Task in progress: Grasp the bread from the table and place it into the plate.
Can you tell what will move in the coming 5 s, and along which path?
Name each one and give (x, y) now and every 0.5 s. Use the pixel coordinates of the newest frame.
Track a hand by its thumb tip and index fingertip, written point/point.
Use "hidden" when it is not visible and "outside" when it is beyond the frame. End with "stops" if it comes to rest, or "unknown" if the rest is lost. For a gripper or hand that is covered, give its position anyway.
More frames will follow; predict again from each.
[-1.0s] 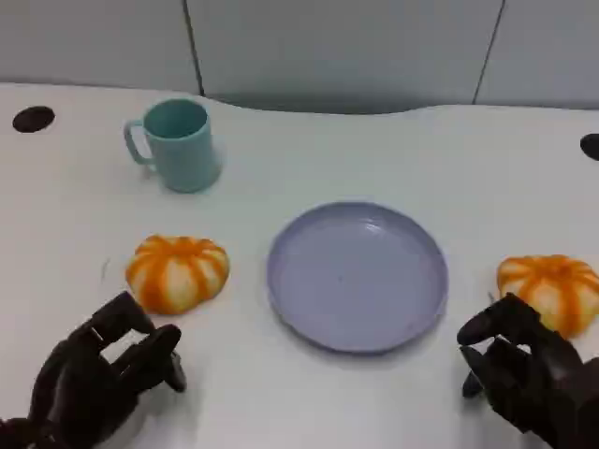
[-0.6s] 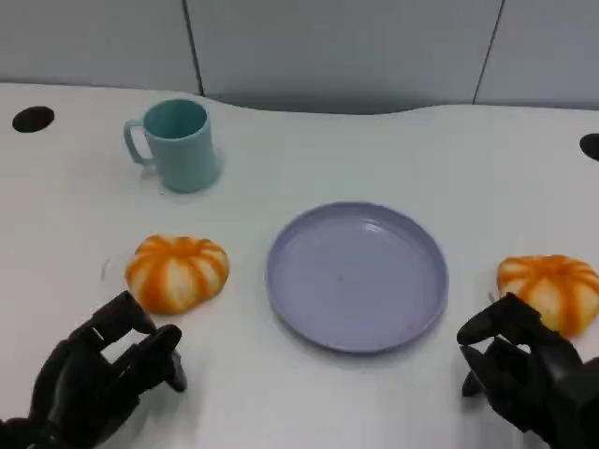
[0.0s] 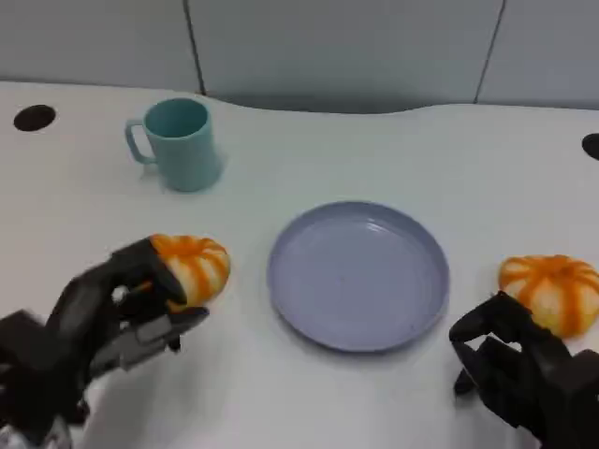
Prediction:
orange striped bread bun: (177, 273) (177, 273) (177, 273) (178, 273) (184, 269) (220, 233) (292, 200) (361, 227) (383, 244) (373, 254) (363, 264)
left robot hand: (204, 313)/(183, 301) (178, 280)/(206, 221) (168, 286)/(205, 229) (172, 291)/(199, 244) (185, 291)/(198, 243) (230, 257)/(223, 207) (303, 224)/(296, 171) (351, 252)/(371, 207) (349, 247)/(367, 202) (313, 221)/(312, 170) (277, 196)/(257, 139)
right robot hand: (456, 344)/(452, 336) (445, 344)/(442, 336) (446, 347)/(443, 340) (448, 349)/(445, 342) (450, 352)/(446, 345) (450, 351)/(446, 344) (447, 352)/(443, 344) (440, 354)/(437, 345) (440, 355)/(436, 346) (442, 355)/(439, 347) (445, 355)/(442, 347)

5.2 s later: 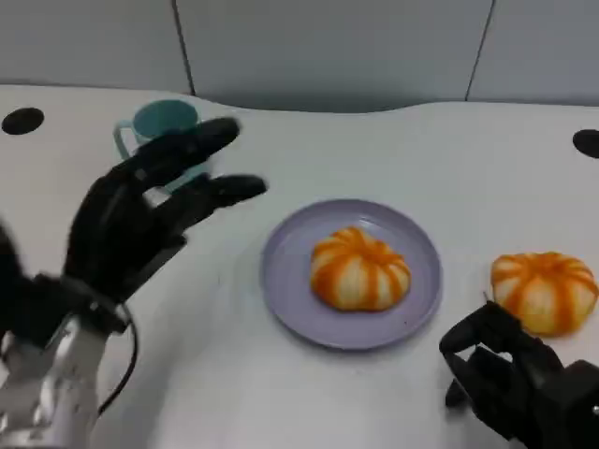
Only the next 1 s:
left robot hand: (263, 185)/(235, 126) (187, 290)/(166, 274) (177, 327)/(156, 323)

